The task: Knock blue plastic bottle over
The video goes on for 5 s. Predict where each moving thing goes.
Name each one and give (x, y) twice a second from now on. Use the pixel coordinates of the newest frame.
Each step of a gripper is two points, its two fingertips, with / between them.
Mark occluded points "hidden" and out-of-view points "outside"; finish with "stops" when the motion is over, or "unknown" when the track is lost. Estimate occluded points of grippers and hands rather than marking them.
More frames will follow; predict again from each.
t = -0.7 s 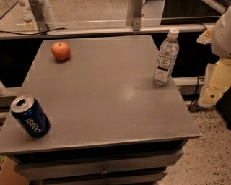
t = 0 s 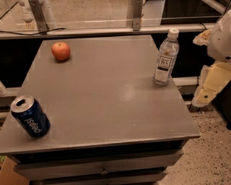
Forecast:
clear plastic bottle with white cap: (166, 59) (166, 59) (166, 59) (166, 59) (165, 58) (156, 59) (134, 61) (120, 62) (122, 60) stops
robot gripper with yellow fingers: (196, 104)/(194, 41) (188, 94)/(193, 35) (180, 85)/(191, 29) (171, 80)/(189, 33) (160, 82)/(180, 43) (147, 89)/(165, 54) (132, 99)/(144, 63) (122, 105)/(129, 68) (122, 103)/(125, 65) (125, 94)/(126, 53) (132, 83)/(131, 39)

